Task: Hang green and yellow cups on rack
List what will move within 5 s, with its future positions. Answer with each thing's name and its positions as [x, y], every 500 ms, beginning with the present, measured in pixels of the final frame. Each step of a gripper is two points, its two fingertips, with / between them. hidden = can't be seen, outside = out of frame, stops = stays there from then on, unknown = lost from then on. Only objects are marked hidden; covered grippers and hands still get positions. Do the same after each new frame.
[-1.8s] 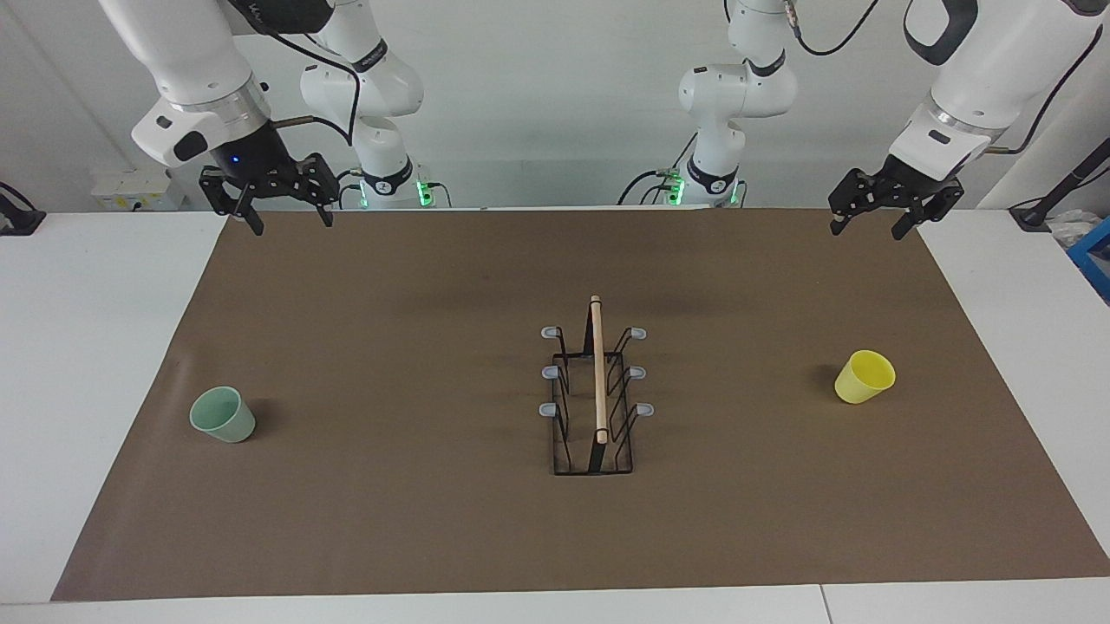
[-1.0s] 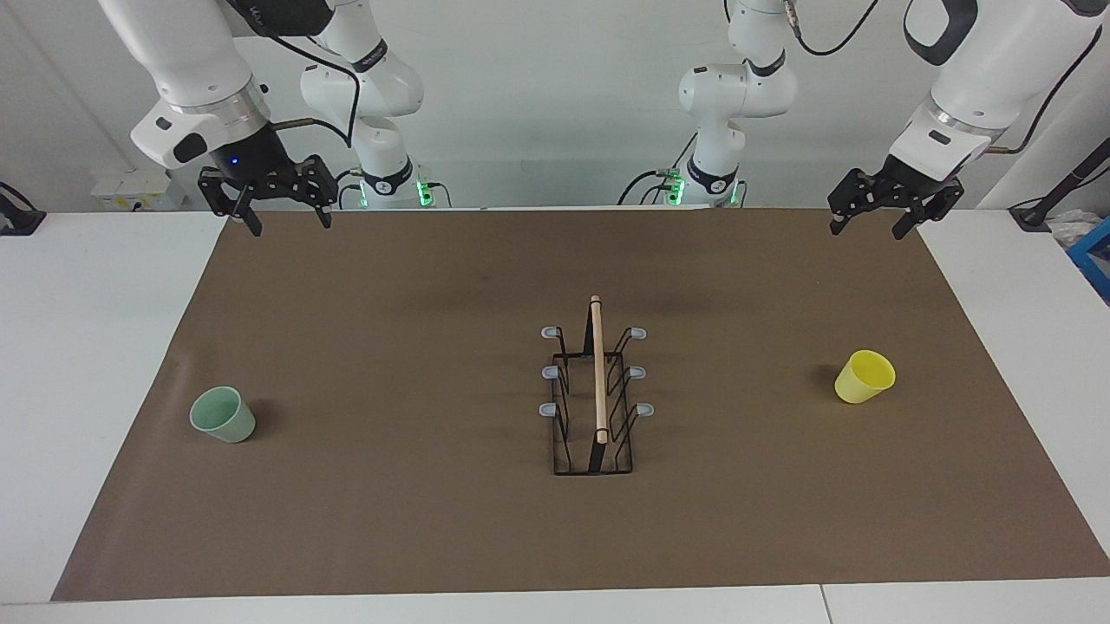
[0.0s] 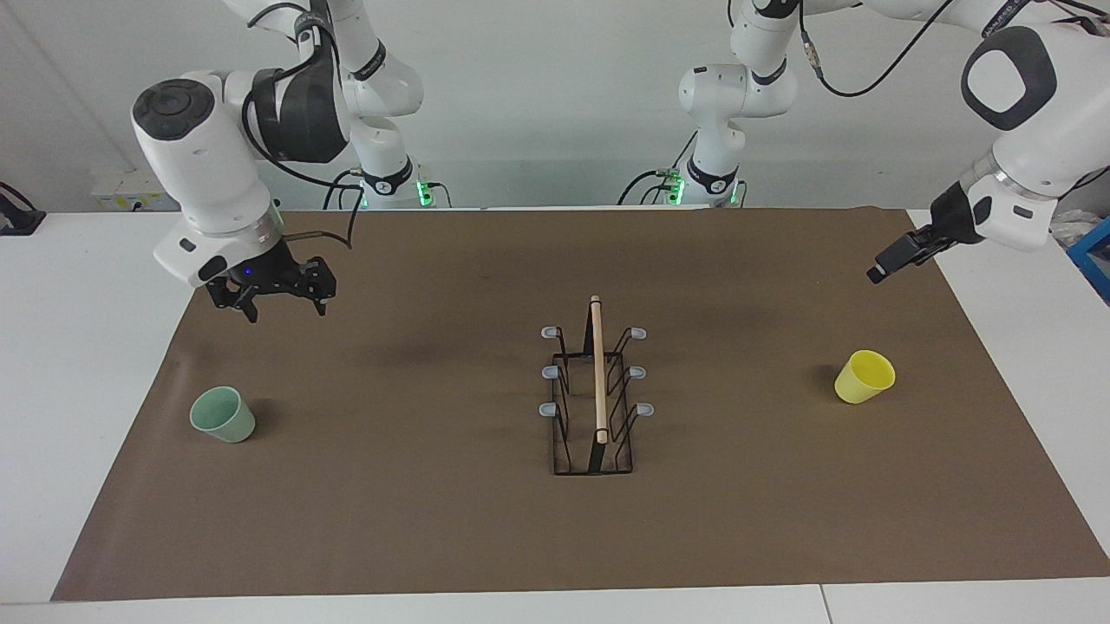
yellow cup: [864, 376] [864, 376] [864, 376] [864, 376] [864, 376] [864, 376] [863, 376] [858, 376] [855, 377] [877, 378] [914, 362]
robot's left gripper: [875, 276]/[915, 260] [907, 317]/[919, 283] [932, 365]/[922, 321] [943, 407]/[921, 363] [907, 402]/[883, 360] [892, 397]/[860, 358] [878, 404]/[842, 367] [866, 398]/[837, 369] [858, 401]/[832, 374] [896, 406]/[864, 379] [929, 389]/[895, 363]
robot's right gripper: [256, 316]/[319, 310] [251, 338]/[310, 318] [230, 352]/[256, 309] [261, 393]/[257, 347] [284, 422]/[275, 378] [272, 425]/[264, 383] [256, 427]/[249, 388] [245, 432]/[234, 394] [232, 435]/[220, 398] [228, 435]/[217, 400] [223, 434]/[215, 409]

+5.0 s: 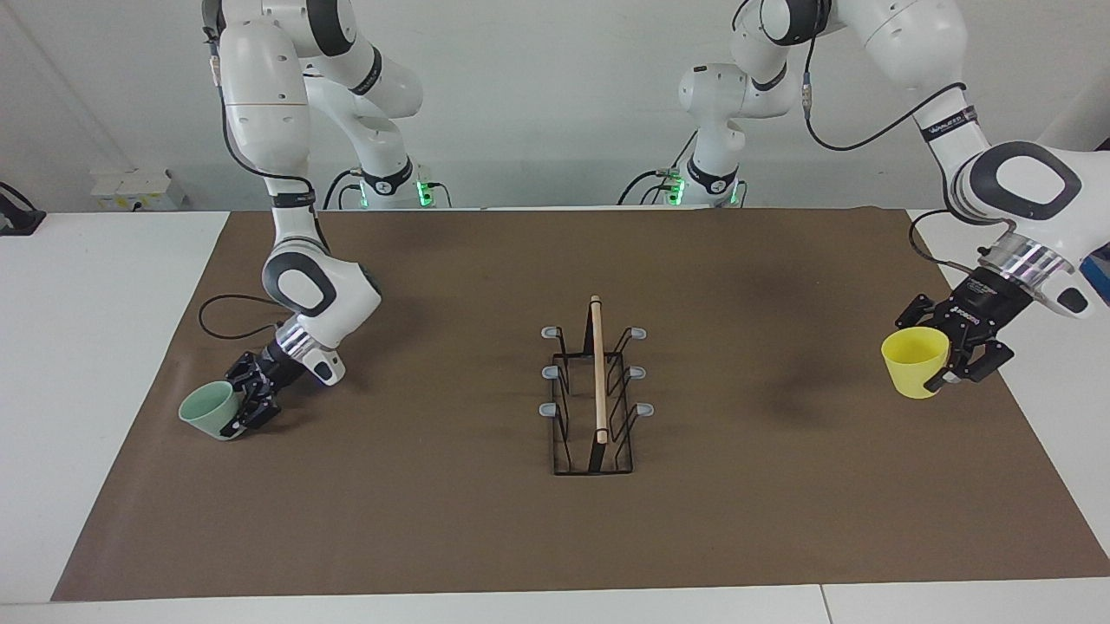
green cup: [213, 409] [218, 409] [209, 402] [236, 374] [269, 352] [286, 329] [290, 303] [324, 288] [404, 290] [497, 289] [527, 306]
yellow cup: [916, 361] [868, 335] [832, 306] [776, 312] [719, 321] [676, 331] [654, 338] [649, 341] [641, 338] [636, 323] [638, 319]
robot's left gripper: [929, 387]/[896, 361] [883, 361]/[866, 337] [821, 324]/[829, 309] [763, 324]/[791, 322] [707, 333]/[738, 335] [667, 334]/[695, 341] [644, 347]/[672, 355] [636, 348]/[664, 356] [630, 349]/[658, 355] [623, 331]/[652, 334] [625, 328]/[655, 330]
robot's right gripper: [223, 434]/[215, 409] [228, 435]/[220, 409] [220, 425]/[219, 401] [241, 399]/[248, 370] [263, 369]/[281, 338] [293, 357]/[316, 325] [289, 331]/[314, 296] [317, 308]/[342, 273] [396, 305]/[420, 270] [504, 303]/[529, 271] [522, 320]/[547, 291]

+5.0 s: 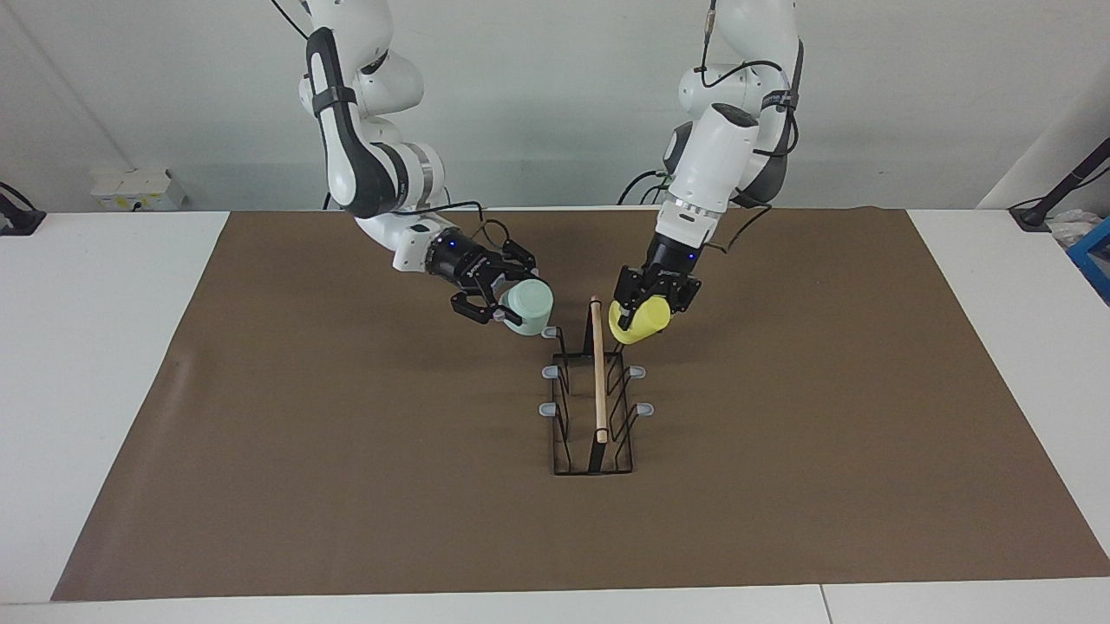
green cup: [527, 307] [550, 301] [556, 326] [555, 335] stops
yellow cup: [638, 319] [629, 337] stops
robot's left gripper: [625, 328]/[655, 330] [620, 328]/[661, 330] [640, 322]/[685, 323] [730, 315]/[779, 318] [807, 274]/[867, 277] [832, 237]/[894, 243] [827, 232]/[888, 239] stops
robot's right gripper: [524, 320]/[549, 291] [552, 321]/[573, 291] [556, 340]/[575, 311] [554, 349]/[572, 320] [545, 353]/[571, 313] [539, 357]/[566, 318] [520, 365]/[546, 328] [468, 379]/[493, 344] [412, 381]/[435, 348] [377, 390]/[399, 352] [342, 391]/[367, 348]

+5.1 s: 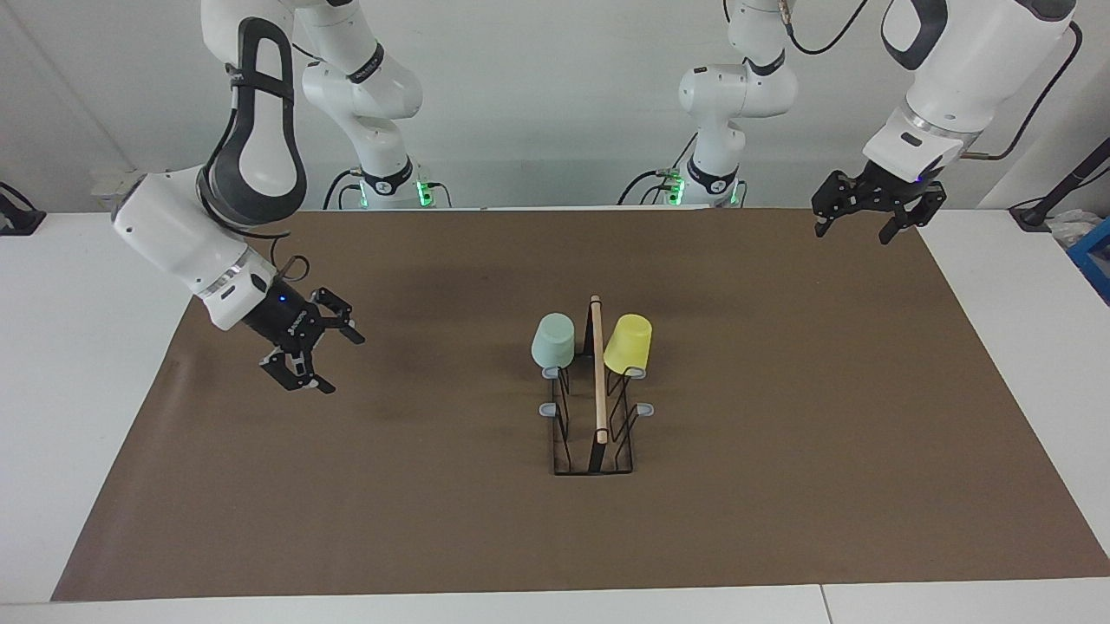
robot's right gripper: [335, 390]/[362, 345] [304, 366]/[337, 318] [288, 326]/[331, 284] [285, 285]/[336, 251] [245, 285]/[304, 259] [237, 278]/[301, 265] [249, 270]/[313, 261] [245, 243]/[309, 238] [232, 245]/[295, 241] [242, 254]/[305, 249] [242, 251]/[305, 248]

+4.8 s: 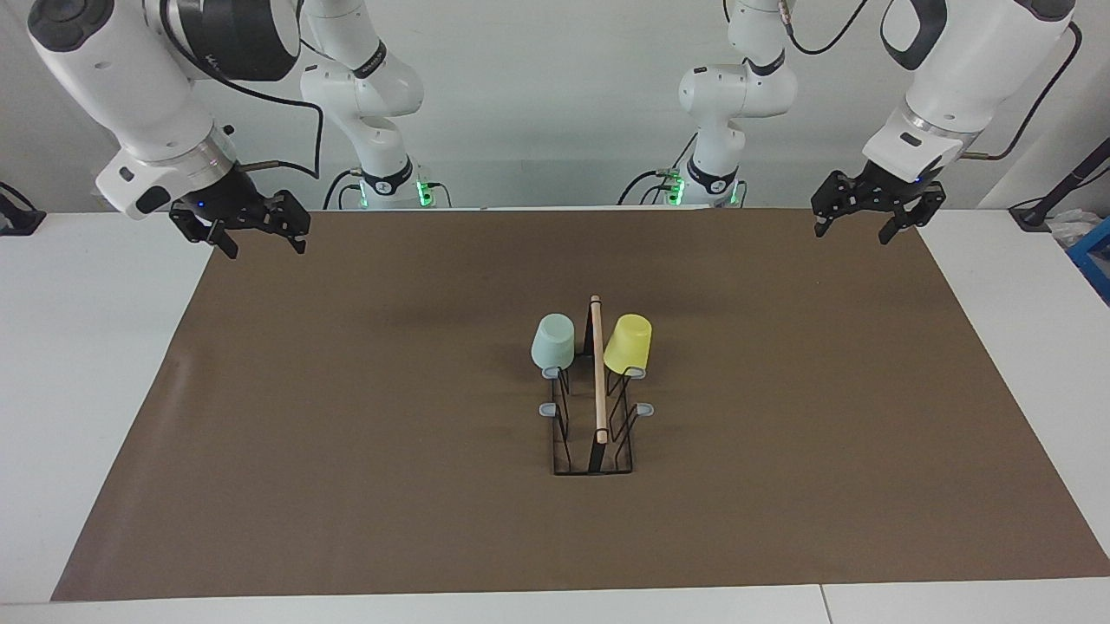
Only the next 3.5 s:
robot's right gripper: [237, 253]/[300, 249] [244, 251]/[307, 248] [246, 251]/[309, 249] [249, 264]/[311, 262] [244, 269]/[308, 266] [249, 252]/[313, 249] [259, 232]/[322, 229] [260, 234]/[322, 231]

